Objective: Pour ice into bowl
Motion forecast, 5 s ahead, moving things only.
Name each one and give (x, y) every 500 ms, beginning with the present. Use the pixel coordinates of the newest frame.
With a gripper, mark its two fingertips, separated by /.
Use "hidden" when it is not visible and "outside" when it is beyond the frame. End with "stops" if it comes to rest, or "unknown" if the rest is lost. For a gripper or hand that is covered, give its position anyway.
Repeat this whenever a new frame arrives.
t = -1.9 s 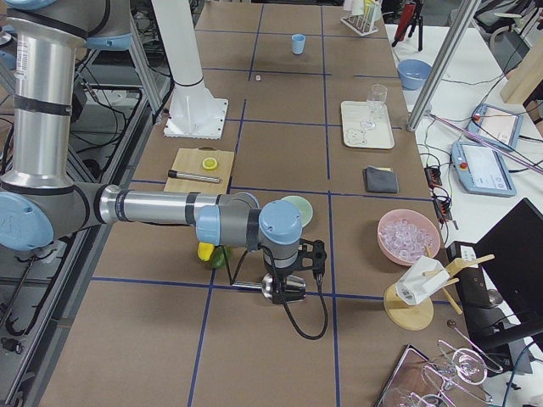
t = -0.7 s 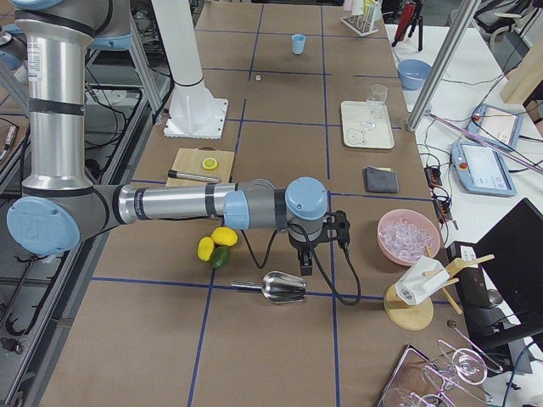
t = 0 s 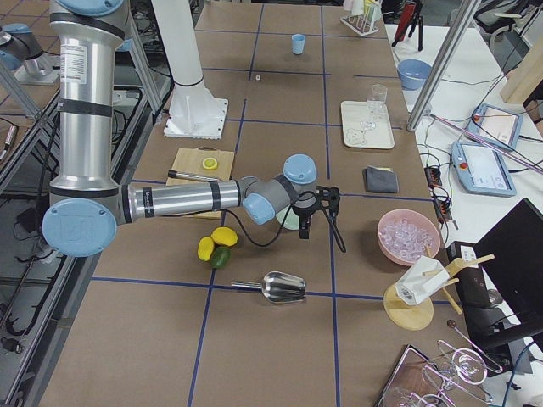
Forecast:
light green bowl: (294, 213) (294, 213) (294, 209) (294, 197) (309, 153) (302, 116) (294, 96) stops
robot's left gripper: outside/(307, 2) outside/(306, 4) outside/(306, 5) (308, 0)/(305, 8) (304, 5)/(302, 13) (292, 18)/(290, 25) (287, 29)/(286, 37) (290, 34)/(290, 41) (295, 37)/(295, 46) (298, 39)/(299, 48) (300, 41)/(300, 50)
robot's right gripper: (307, 211)/(306, 235) (294, 214)/(291, 236) (290, 222)/(289, 234) (291, 214)/(291, 215) (306, 170)/(306, 171) (299, 121)/(298, 122) (290, 99)/(290, 100) (294, 98)/(294, 99) (291, 100)/(291, 101) (291, 94)/(289, 99) (294, 83)/(288, 96)

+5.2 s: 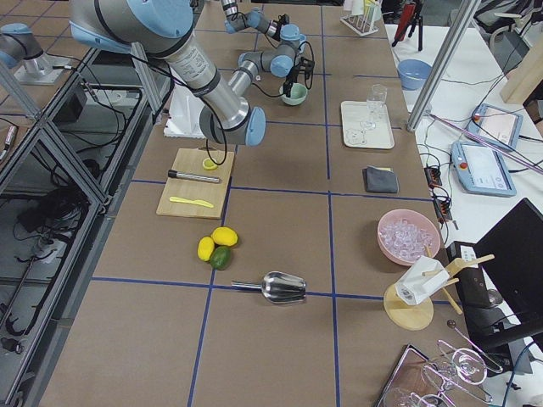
light blue cup: (298, 44) hidden hidden hidden (305, 43) (307, 52) (309, 59) hidden hidden hidden hidden
robot's left gripper: (300, 41)/(301, 50) (303, 44)/(303, 52) (305, 42)/(304, 50) (307, 41)/(306, 48) (312, 47)/(308, 56) (315, 54)/(311, 65) (315, 56)/(310, 69) (311, 55)/(306, 68) stops
robot's right gripper: (295, 82)/(289, 96) (300, 81)/(294, 95) (310, 85)/(303, 99) (311, 104)/(305, 119) (307, 114)/(302, 130) (306, 113)/(300, 130) (305, 113)/(300, 129) (305, 112)/(300, 128) stops

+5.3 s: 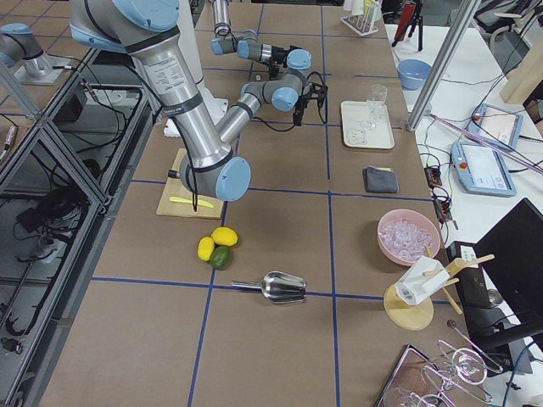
light blue cup: hidden hidden hidden hidden hidden (302, 50) (301, 43) (299, 35) (298, 30) (299, 34) (300, 37)
robot's left gripper: (310, 57)/(306, 64) (310, 57)/(306, 63) (310, 56)/(306, 63) (310, 54)/(306, 63) (309, 54)/(304, 61) (312, 46)/(305, 55) (309, 36)/(303, 47) (306, 31)/(300, 43) (303, 30)/(299, 40) (302, 35)/(300, 42) (303, 38)/(303, 45)
robot's right gripper: (304, 108)/(299, 125) (304, 107)/(299, 123) (304, 106)/(299, 123) (304, 106)/(299, 123) (304, 105)/(299, 122) (304, 103)/(299, 120) (304, 101)/(299, 118) (302, 99)/(297, 116) (298, 95)/(293, 112) (297, 89)/(293, 104) (294, 90)/(290, 103)

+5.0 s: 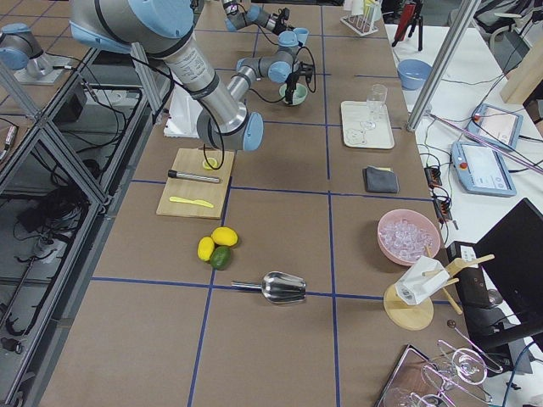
light green bowl: (293, 94) (293, 94) (292, 93) (292, 91) (297, 86) (301, 82) (303, 83) (301, 92) (300, 101) (298, 118) (295, 147)
robot's left gripper: (303, 39)/(303, 45) (304, 39)/(303, 46) (304, 39)/(303, 46) (303, 40)/(302, 47) (303, 41)/(302, 48) (302, 41)/(301, 49) (301, 40)/(299, 50) (301, 38)/(299, 48) (301, 35)/(298, 45) (308, 26)/(303, 37) (322, 15)/(315, 27)
robot's right gripper: (294, 90)/(290, 103) (291, 96)/(288, 108) (290, 101)/(289, 105) (290, 99)/(290, 100) (294, 94)/(294, 94) (299, 90)/(299, 91) (303, 98)/(303, 99) (303, 107)/(303, 108) (301, 111)/(301, 112) (293, 125)/(293, 126) (287, 147)/(287, 148)

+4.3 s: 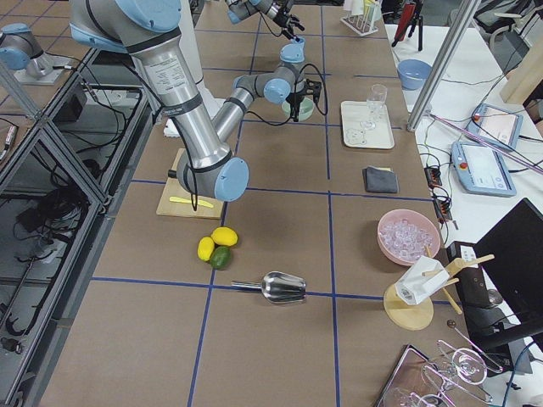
light green bowl: (299, 107) (296, 137) (293, 166) (293, 193) (294, 218) (294, 222) (294, 222) (294, 222) hidden hidden hidden
robot's left gripper: (304, 30)/(300, 40) (318, 19)/(312, 30) (329, 9)/(322, 21) (328, 10)/(321, 21) (328, 9)/(320, 20) (329, 7)/(321, 18) outside/(323, 7) outside outside stops
robot's right gripper: (296, 120)/(296, 121) (288, 137)/(288, 138) (289, 172)/(289, 173) (295, 218)/(295, 219) (293, 230)/(293, 234) (297, 215)/(295, 237) (300, 227)/(305, 253) (298, 240)/(303, 270) (294, 252)/(296, 283) (293, 256)/(293, 288) (292, 259)/(292, 290)

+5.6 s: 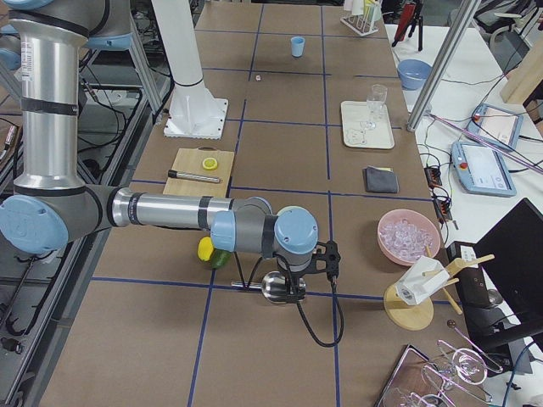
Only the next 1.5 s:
robot's right gripper: (292, 261)/(291, 293) (296, 259)/(297, 291) (302, 257)/(301, 288) (302, 256)/(302, 288)

